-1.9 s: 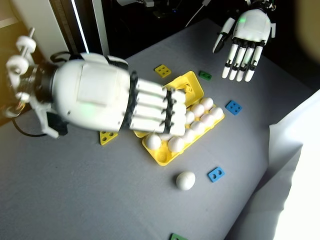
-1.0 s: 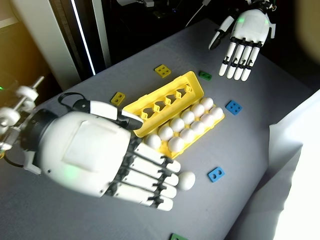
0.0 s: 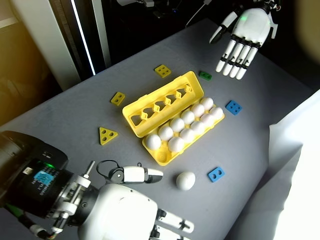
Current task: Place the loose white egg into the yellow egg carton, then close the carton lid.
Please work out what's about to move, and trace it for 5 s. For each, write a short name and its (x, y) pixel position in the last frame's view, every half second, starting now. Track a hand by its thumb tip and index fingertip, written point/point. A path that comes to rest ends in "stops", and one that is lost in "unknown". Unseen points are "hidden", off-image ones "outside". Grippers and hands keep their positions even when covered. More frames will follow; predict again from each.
left robot hand: (163, 175)/(193, 229) (151, 157)/(193, 194) (162, 170)/(197, 192) (172, 178)/(203, 189) (180, 177)/(209, 185) (184, 173)/(210, 179) (184, 172)/(208, 177) (182, 174)/(204, 179) (180, 175)/(201, 180) (178, 176)/(198, 180) (176, 177)/(195, 181)
right robot hand: (210, 43)/(218, 71) (201, 41)/(201, 70) (199, 41)/(198, 70) (198, 41)/(197, 70) stops

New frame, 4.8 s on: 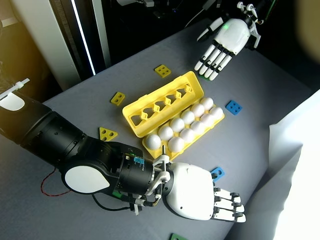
left robot hand: (177, 177)/(196, 181) (175, 177)/(194, 181) (173, 177)/(193, 181) (169, 170)/(189, 173) (165, 160)/(185, 164) (160, 151)/(179, 155) (153, 148)/(173, 152) (152, 150)/(172, 153) (154, 151)/(174, 154) (156, 151)/(176, 155) (157, 149)/(179, 154)

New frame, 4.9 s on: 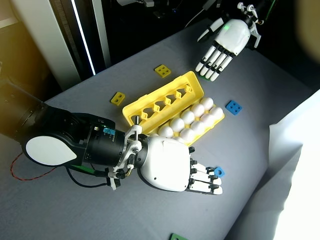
yellow egg carton lid: (163, 104) (163, 104) (163, 104) (163, 104) (163, 104) (164, 104) (166, 103) (179, 116) (185, 126) stops
left robot hand: (155, 151)/(178, 155) (161, 140)/(187, 150) (162, 138)/(198, 157) (154, 145)/(213, 184) (97, 119)/(159, 170) (94, 111)/(152, 167) (94, 101)/(149, 159) (96, 95)/(151, 152) (96, 96)/(152, 151) (96, 97)/(154, 146) (96, 97)/(155, 143)
right robot hand: (198, 41)/(197, 71) (196, 42)/(194, 71) (194, 43)/(192, 71) (191, 43)/(190, 71) (186, 46)/(183, 74) (184, 47)/(181, 75) (183, 48)/(181, 77) (191, 50)/(192, 81) (194, 56)/(199, 87) (198, 50)/(203, 80) (202, 37)/(207, 66)

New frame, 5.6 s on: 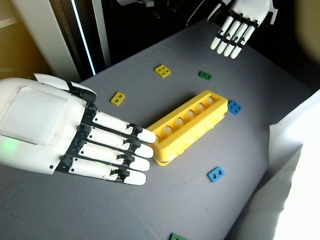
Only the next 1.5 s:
right robot hand: (208, 21)/(212, 49) (206, 24)/(210, 52) (204, 27)/(208, 55) (202, 29)/(206, 58)

